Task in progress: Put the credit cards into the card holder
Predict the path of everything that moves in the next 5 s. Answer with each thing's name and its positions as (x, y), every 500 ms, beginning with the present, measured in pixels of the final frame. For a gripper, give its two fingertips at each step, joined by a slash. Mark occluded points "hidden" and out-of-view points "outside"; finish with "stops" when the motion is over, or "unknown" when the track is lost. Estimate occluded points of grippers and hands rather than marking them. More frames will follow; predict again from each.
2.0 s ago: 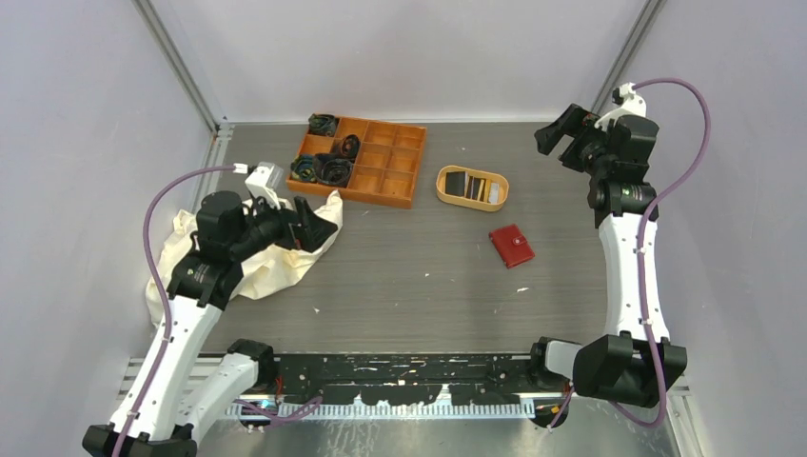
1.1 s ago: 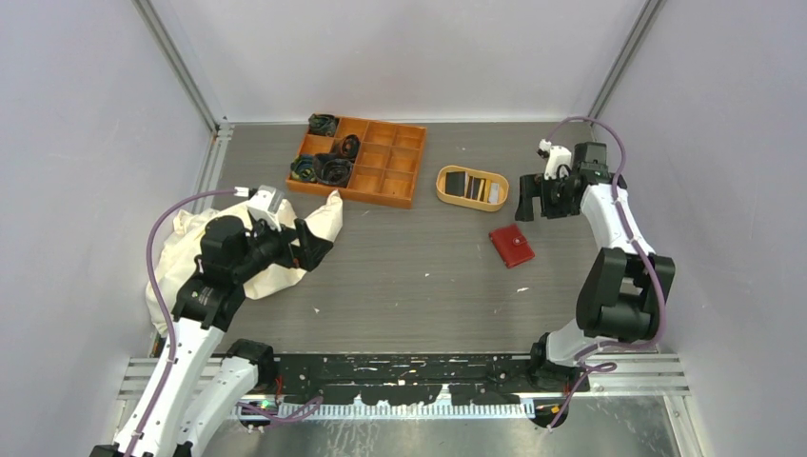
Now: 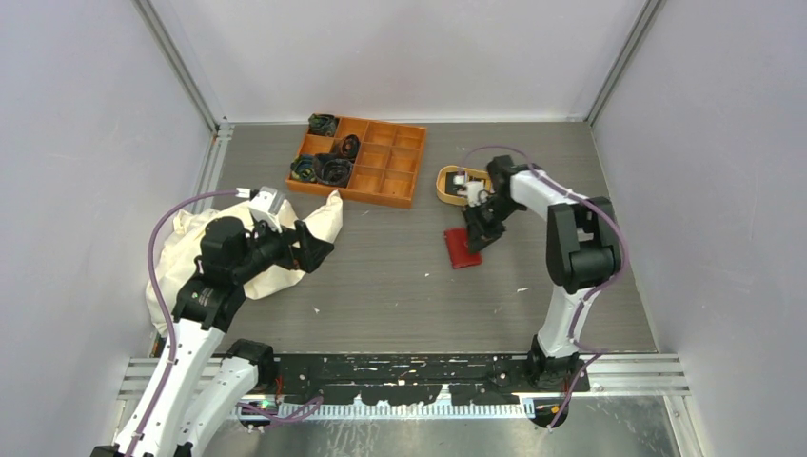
red card holder: (463, 247) (460, 247) (455, 250) (443, 261) (414, 296) (414, 297) (414, 297) (416, 298) (420, 298) (421, 293) (422, 291)
robot's left gripper: (303, 234)/(332, 243) (329, 249)/(348, 252) (329, 249)/(348, 252) (329, 249)/(348, 252) (338, 254)/(353, 256) (367, 299)/(380, 308) (384, 285)/(396, 292) (394, 290)/(399, 292) stops
robot's right gripper: (469, 253)/(472, 252) (437, 274)/(447, 253) (461, 247)/(482, 235) (439, 253)/(451, 247) (430, 279)/(435, 255) (457, 320)/(436, 289) (442, 315)/(421, 285) (424, 300)/(411, 287) (421, 295)/(418, 291) (421, 287)/(420, 285) (435, 277)/(434, 276)

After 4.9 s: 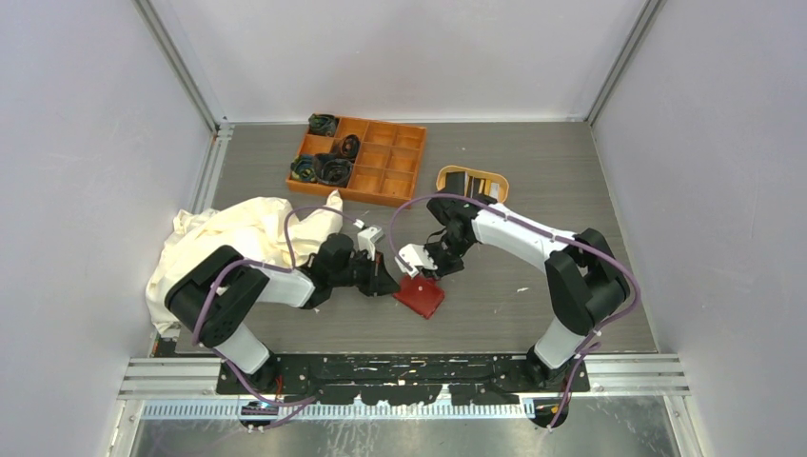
red card holder: (419, 294) (439, 277) (435, 280) (429, 284) (429, 286) stops
robot's left gripper: (398, 286)/(398, 286) (385, 263)/(400, 270) (393, 279)/(410, 278) (394, 278)/(408, 276) (394, 277)/(395, 277) (396, 275)/(397, 275) (399, 275)/(400, 275) stops
robot's right gripper: (434, 278)/(434, 277) (445, 261)/(445, 260) (439, 260)/(439, 259) (439, 259)/(439, 258) (463, 256)/(464, 253) (453, 254)/(460, 243) (452, 272)/(456, 269) stops

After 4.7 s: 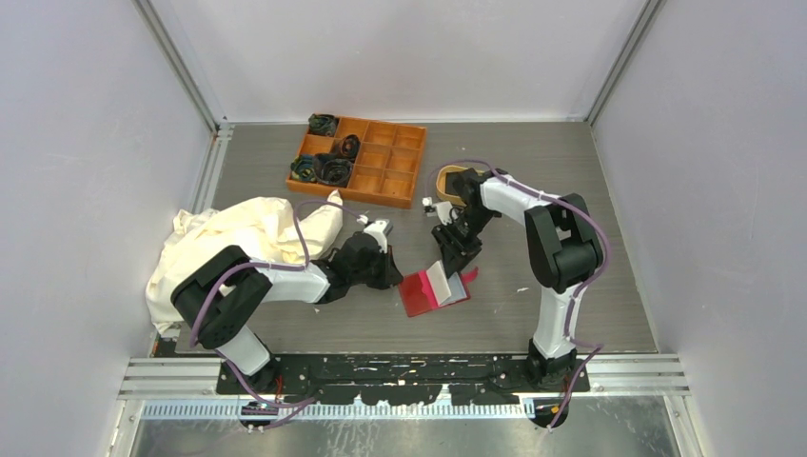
robot's left gripper: (401, 278)/(402, 278) (402, 279)/(402, 279) (402, 279)/(403, 279) (402, 279)/(403, 279) (403, 280)/(407, 280) (374, 255)/(390, 259) (350, 185)/(380, 200) (355, 196)/(381, 208) (359, 195)/(384, 208) stops
robot's right gripper: (448, 276)/(456, 271) (448, 280)/(456, 276) (447, 285)/(455, 282) (435, 288)/(442, 288) (415, 286)/(420, 286) (431, 270)/(438, 251) (458, 192)/(486, 181) (470, 168)/(487, 172) (473, 179)/(493, 188) stops

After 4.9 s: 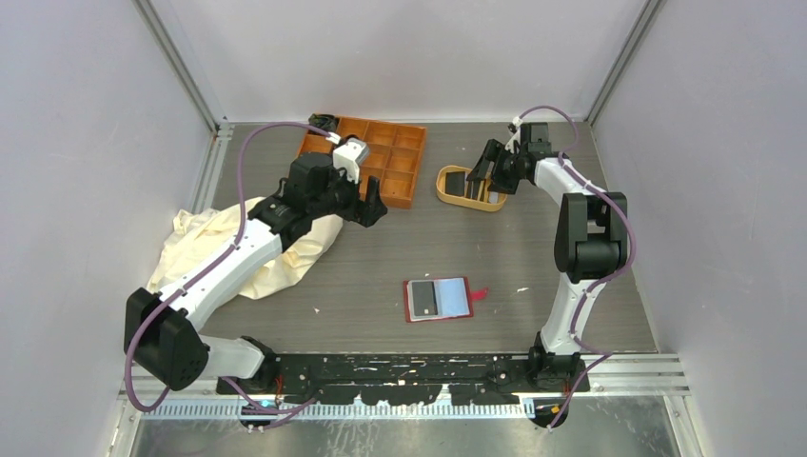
robot's right gripper: (468, 179)/(488, 188) (468, 179)/(488, 188) (468, 179)/(488, 188) (467, 180)/(488, 190) (468, 185)/(489, 195) (460, 180)/(483, 188) (453, 177)/(468, 187) (447, 173)/(459, 184) (443, 172)/(453, 186) stops

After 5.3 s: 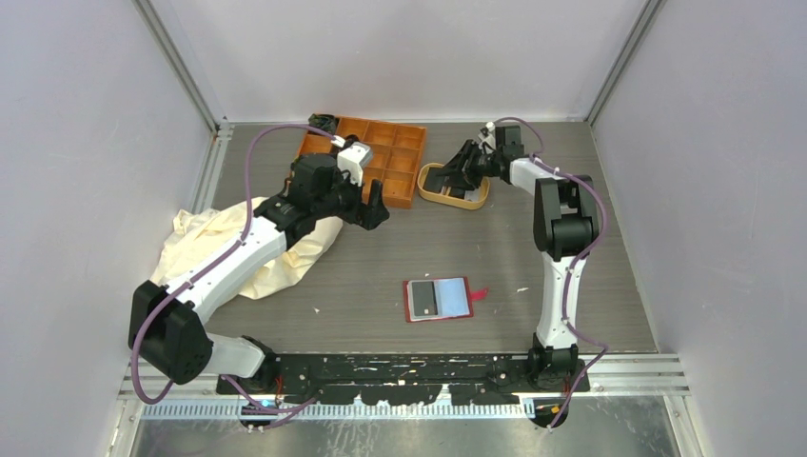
yellow oval tray of cards: (453, 186) (453, 186) (453, 186) (453, 186) (453, 190) (461, 212) (470, 239) stops
robot's left gripper: (363, 201)/(389, 214) (363, 201)/(389, 214) (363, 201)/(389, 214) (363, 201)/(389, 214) (363, 202)/(389, 215) (363, 203)/(389, 216) (363, 203)/(389, 217) (368, 206)/(394, 220) (386, 228)/(405, 236) (402, 252)/(419, 258) (417, 235)/(434, 238)
robot's right gripper: (436, 175)/(443, 184) (442, 180)/(456, 189) (448, 191)/(461, 190) (442, 198)/(453, 190) (446, 205)/(450, 202) (457, 227)/(458, 226) (477, 259)/(478, 247) (456, 224)/(476, 212) (455, 233)/(468, 241) stops

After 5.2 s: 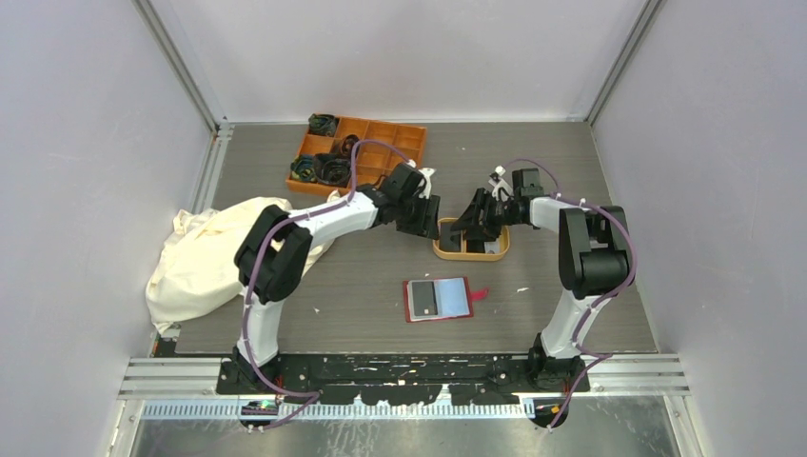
robot's left gripper: (423, 234)/(438, 237) (430, 236)/(436, 237) (429, 236)/(435, 238) (427, 237)/(433, 239) (427, 238)/(432, 239) (431, 239)/(436, 241) (434, 240)/(439, 241) (433, 236)/(439, 237) (425, 217)/(432, 220) stops
robot's right gripper: (451, 229)/(462, 237) (447, 223)/(455, 232) (444, 223)/(452, 232) (441, 227)/(451, 236) (441, 230)/(449, 235) (435, 234)/(445, 241) (440, 236)/(452, 243) (444, 236)/(454, 243) (454, 233)/(463, 241) (465, 234)/(469, 238) (480, 232)/(480, 232)

